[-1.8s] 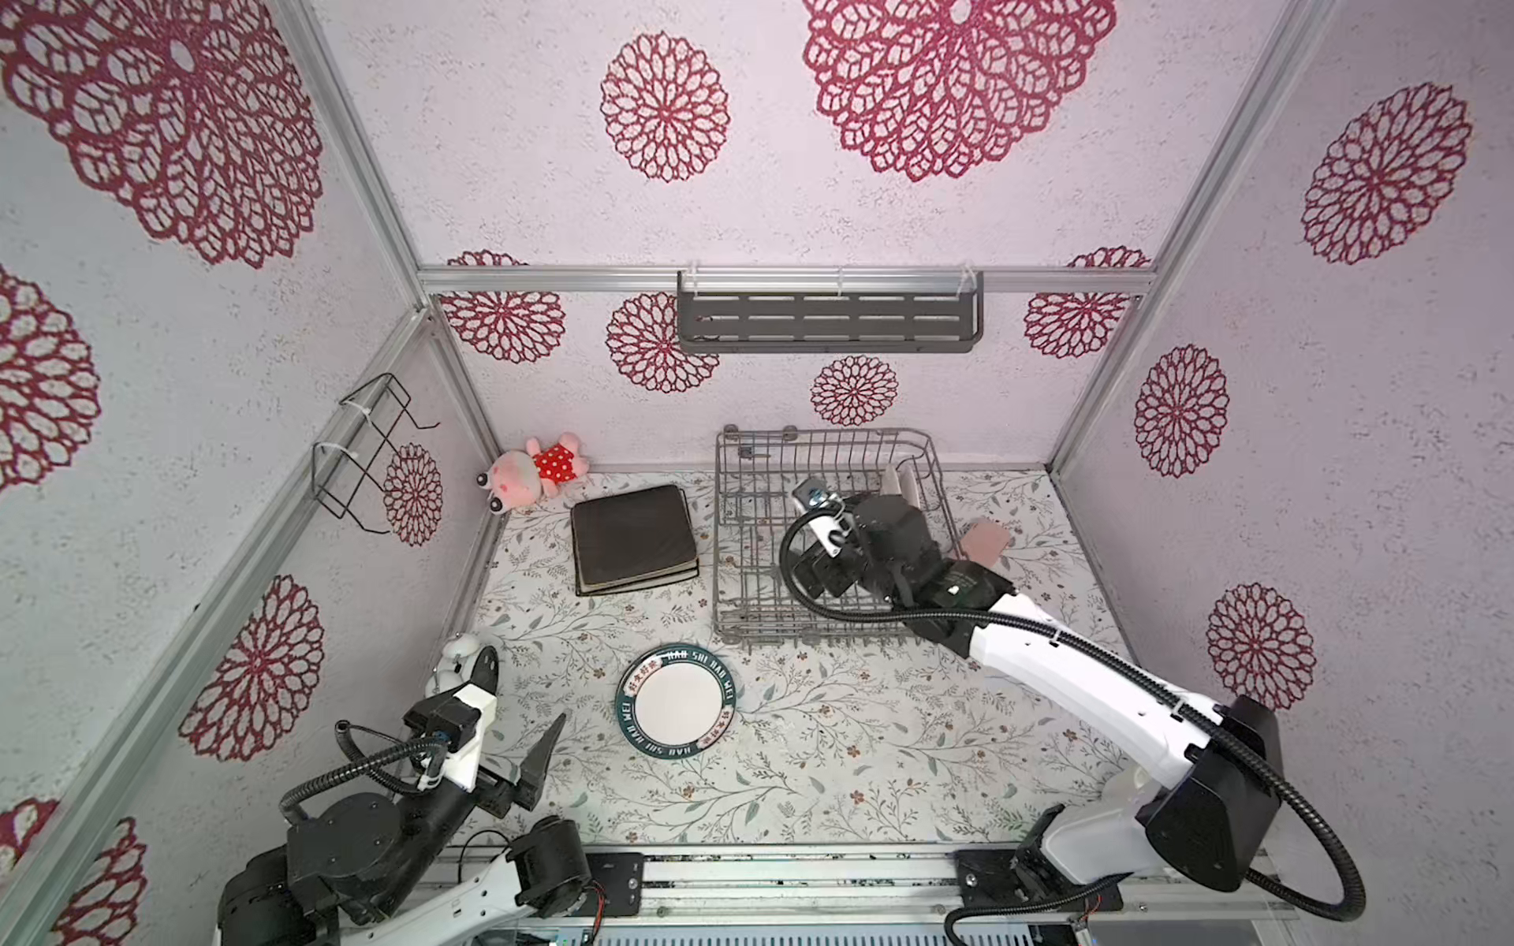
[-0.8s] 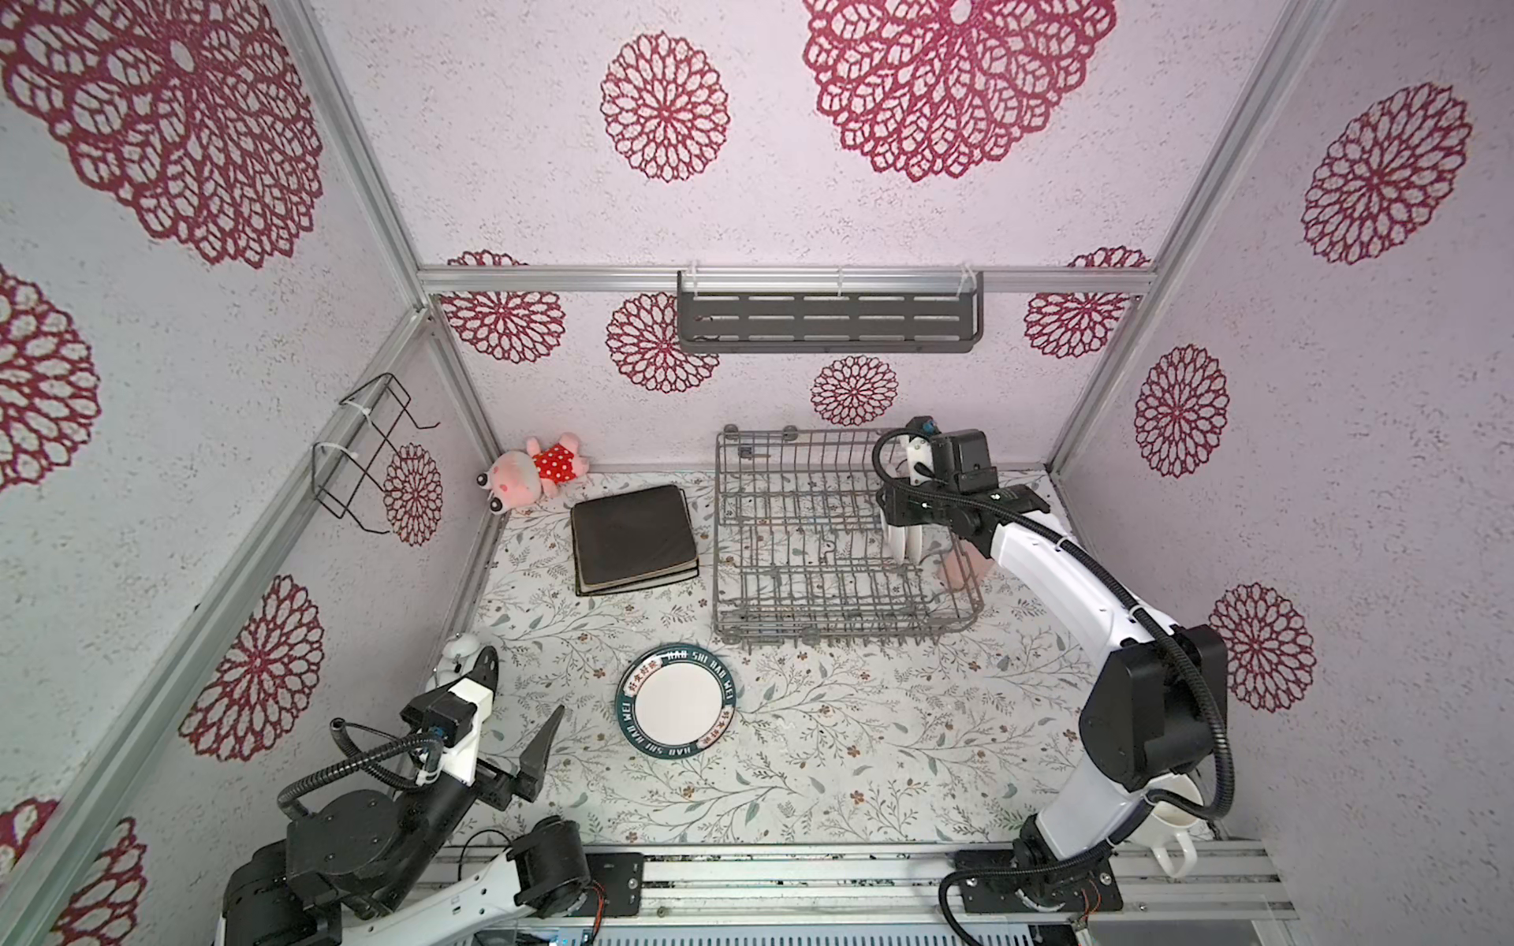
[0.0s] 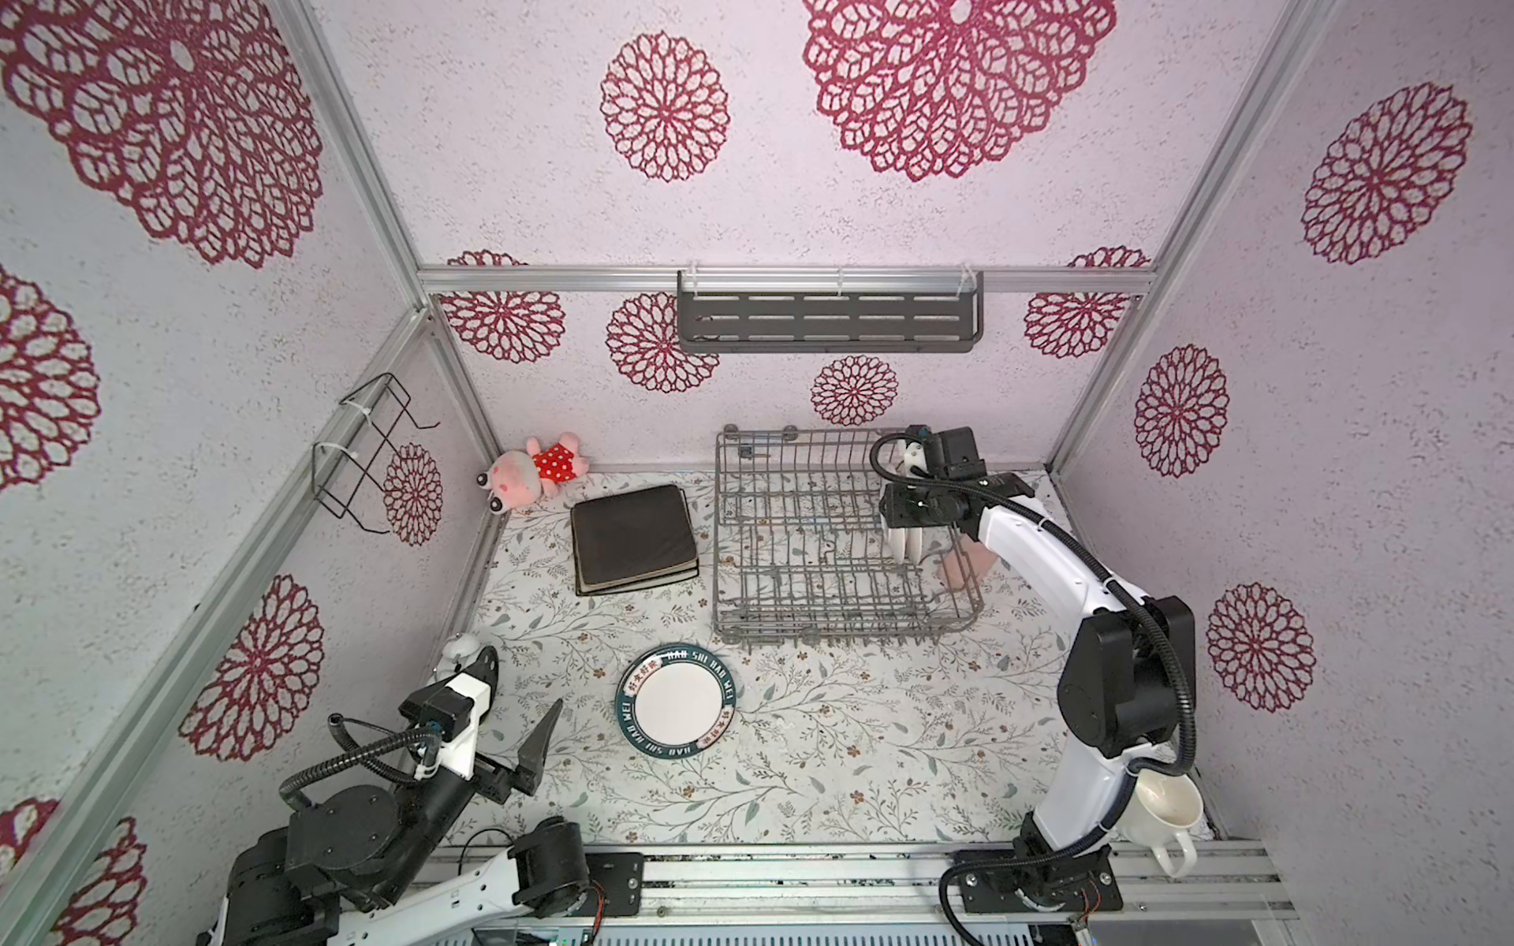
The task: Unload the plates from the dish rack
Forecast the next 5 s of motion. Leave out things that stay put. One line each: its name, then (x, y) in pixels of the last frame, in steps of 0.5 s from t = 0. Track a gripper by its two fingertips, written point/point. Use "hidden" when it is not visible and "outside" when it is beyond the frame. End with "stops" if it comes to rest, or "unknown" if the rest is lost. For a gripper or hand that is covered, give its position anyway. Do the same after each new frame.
white plate with orange sunburst: (894, 513) (894, 513) (894, 513) (894, 510) (895, 491) (842, 465) (734, 537) (672, 632) (655, 681) (661, 700) (668, 704)
robot's right gripper: (882, 506)/(907, 505) (882, 518)/(905, 516) (890, 519)/(899, 518) (889, 518)/(893, 518) (889, 515)/(892, 515) (873, 482)/(876, 481) (754, 557)/(756, 553) (696, 680)/(695, 677) (691, 718)/(690, 715) (703, 734)/(701, 731) (708, 736)/(707, 733)

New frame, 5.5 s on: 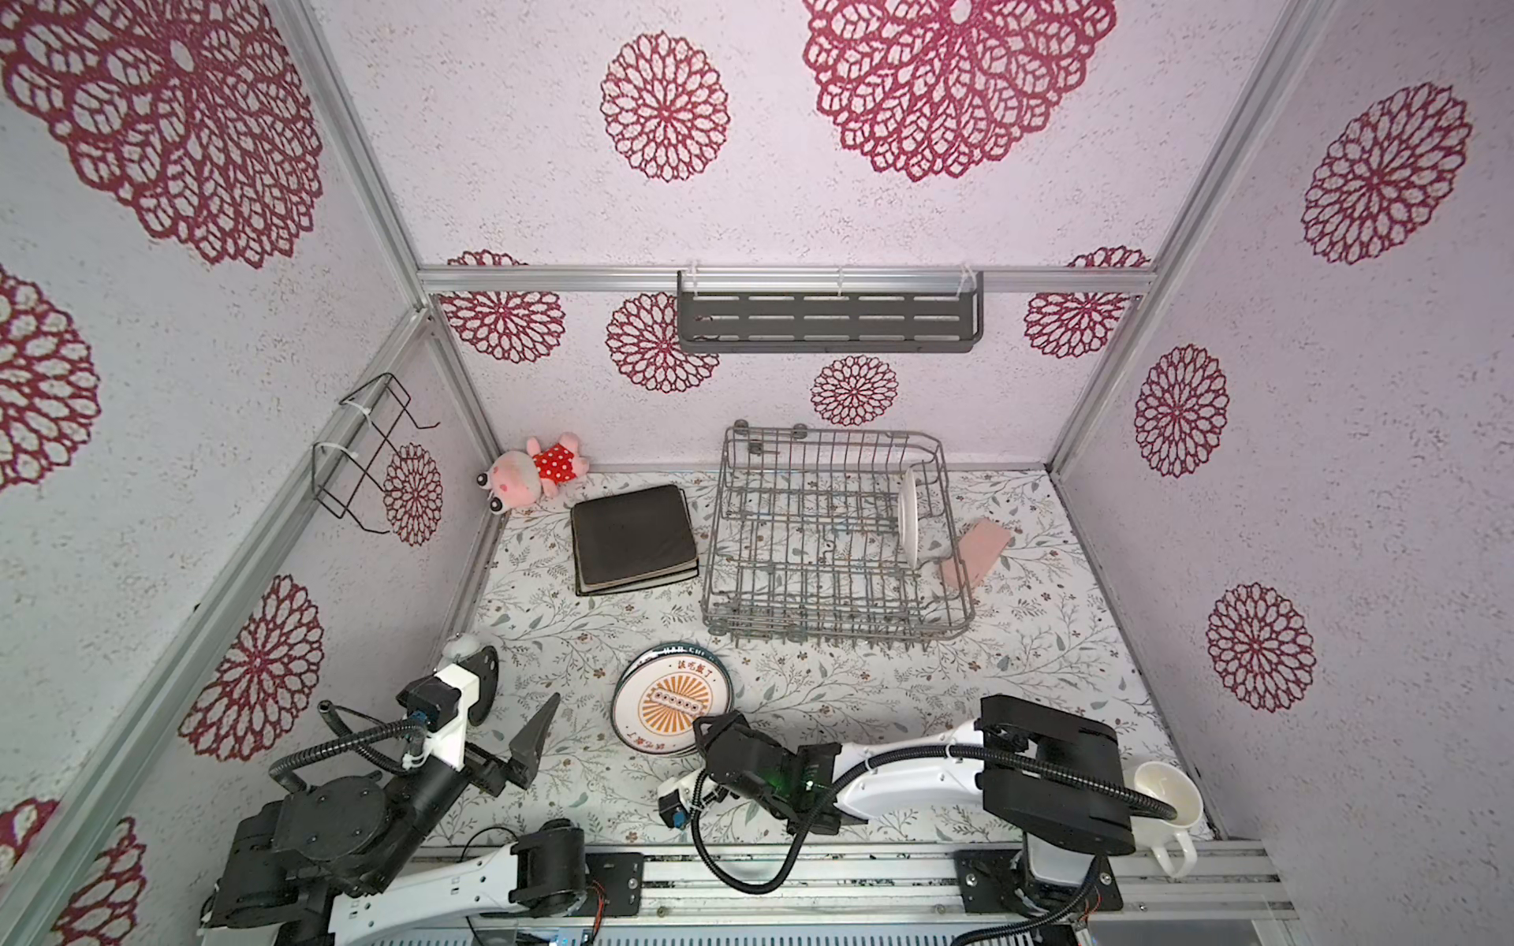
white plate with orange sunburst: (911, 516) (911, 516) (911, 516) (911, 516) (911, 516) (911, 516) (911, 516) (911, 516) (911, 516) (913, 488) (891, 472)
robot's right gripper: (706, 731)/(699, 720) (718, 737)/(704, 717) (720, 747)/(699, 709) (790, 559)/(828, 510) (902, 499)/(949, 489) (898, 520)/(934, 517) (900, 521)/(926, 519) (906, 519)/(915, 518) (909, 518)/(913, 518) (910, 512)/(913, 512) (895, 484)/(898, 483)

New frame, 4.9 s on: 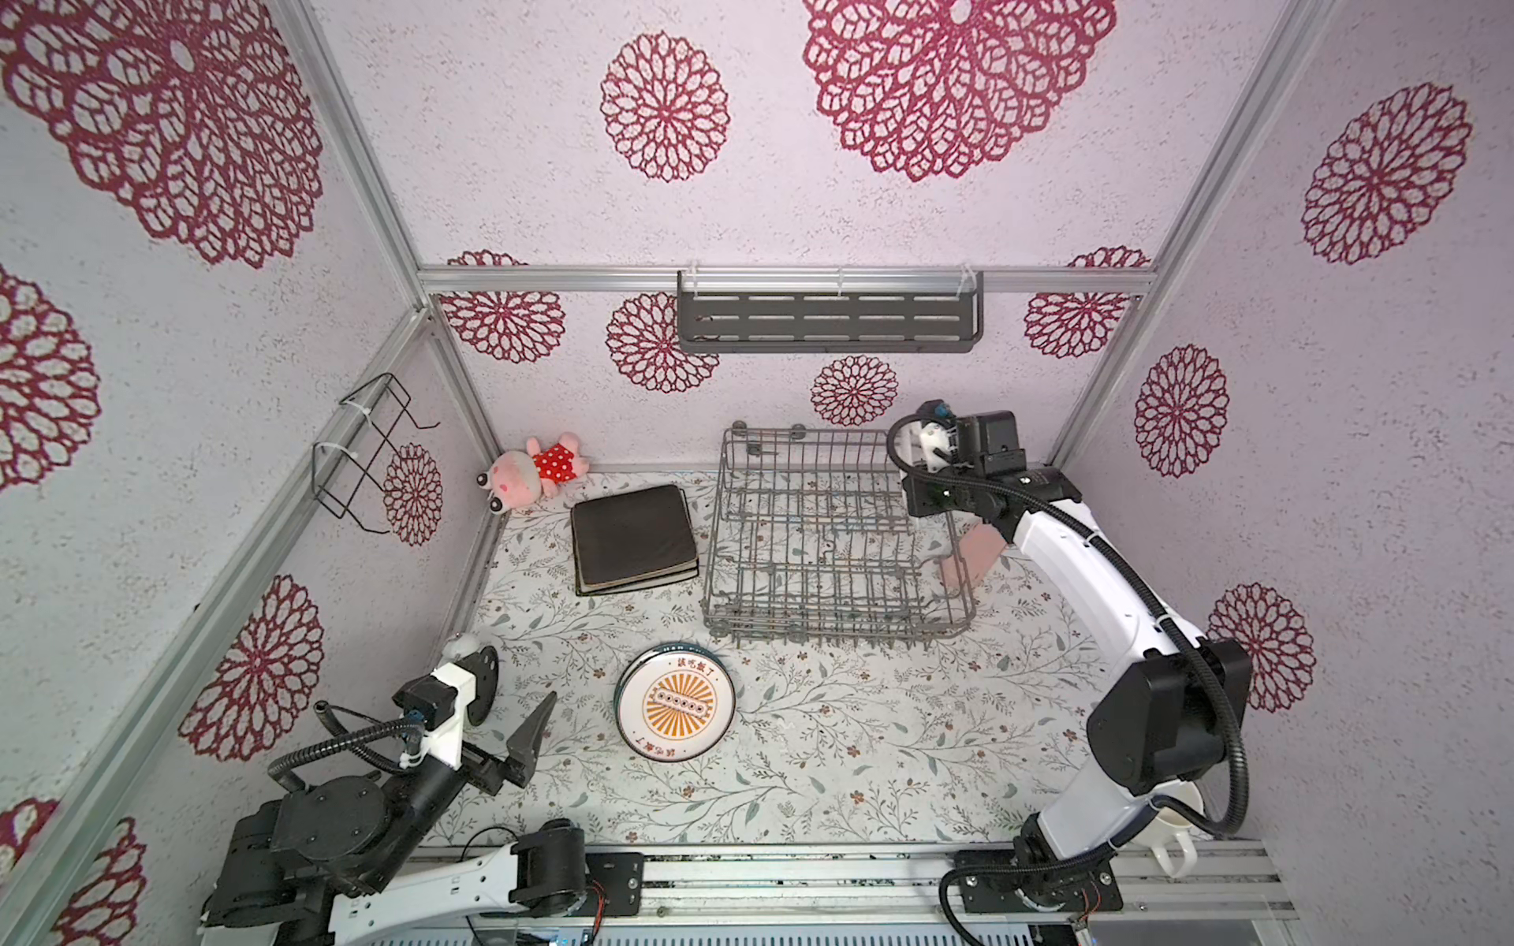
white plate with orange sunburst: (916, 464) (743, 526) (684, 637) (670, 682) (666, 697) stops
robot's left gripper: (482, 657)/(557, 696) (481, 655)/(556, 694) (478, 654)/(553, 692) (475, 653)/(551, 691) (475, 652)/(551, 689) (469, 653)/(544, 689) (467, 654)/(542, 691) (471, 655)/(545, 693) (477, 624)/(561, 654) (669, 486)/(755, 530) (496, 519)/(559, 504)
robot's right gripper: (904, 484)/(907, 483) (762, 578)/(763, 574) (713, 687)/(712, 683) (709, 723)/(707, 720) (701, 733)/(699, 730) (704, 740)/(702, 737) (708, 748)/(694, 726) (712, 753)/(691, 715) (723, 632)/(744, 561) (854, 523)/(922, 480) (956, 527)/(1036, 510)

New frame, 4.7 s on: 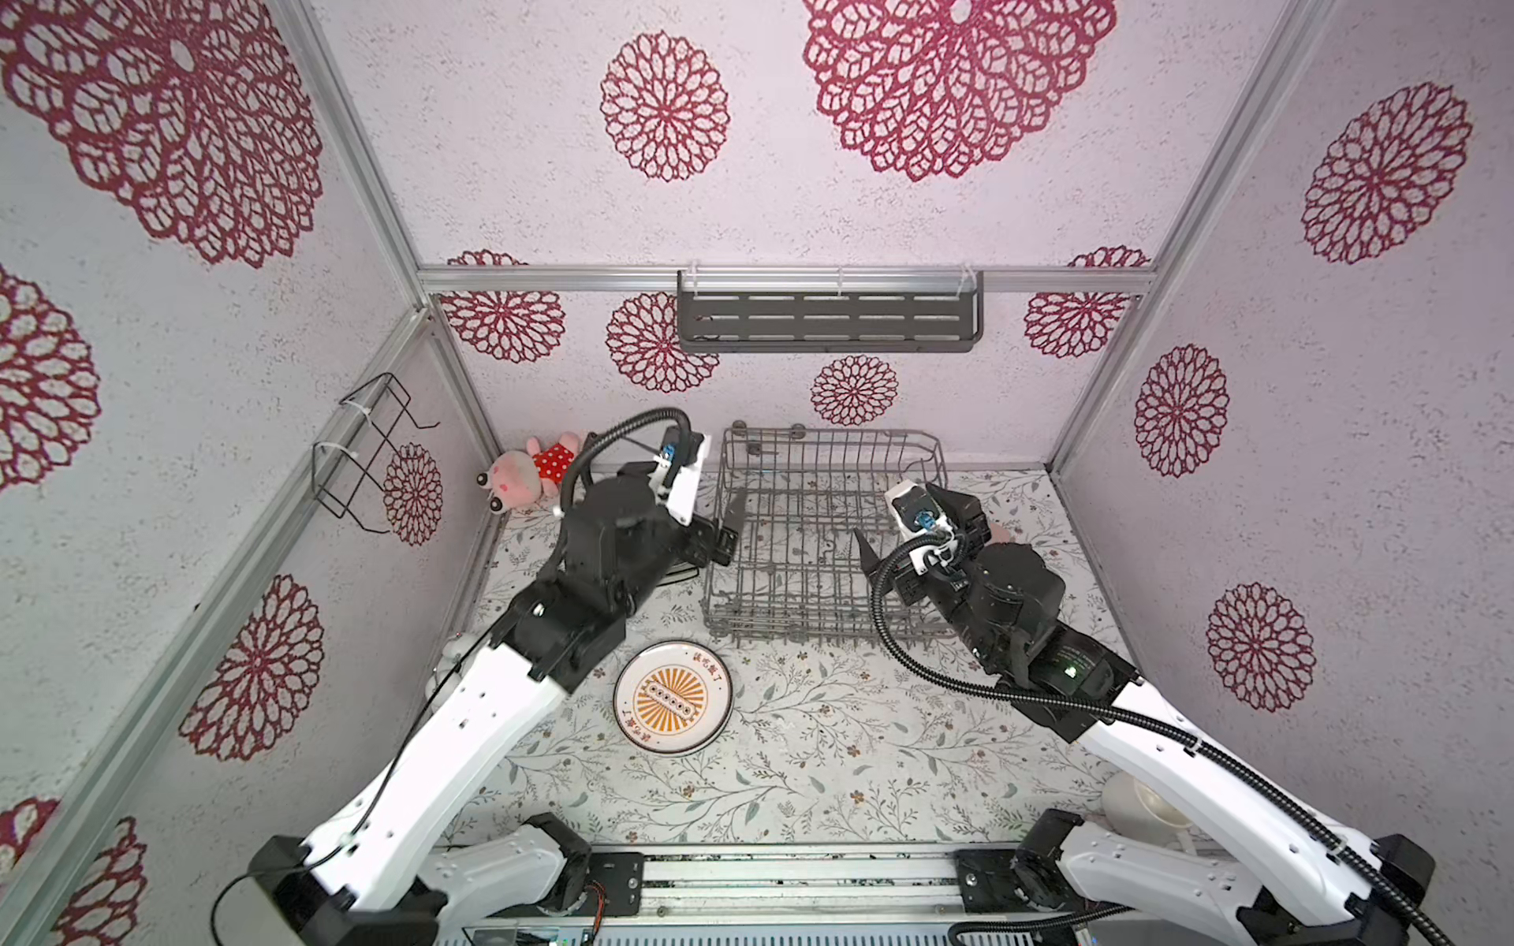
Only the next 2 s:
robot's left gripper: (665, 463)/(739, 493) (493, 566)/(552, 545) (520, 601)/(577, 584) (517, 587)/(576, 572) (518, 586)/(578, 570)
robot's right gripper: (857, 531)/(925, 488) (1012, 532)/(1092, 533) (1009, 599)/(1074, 613) (994, 614)/(1055, 626) (975, 600)/(1036, 608)

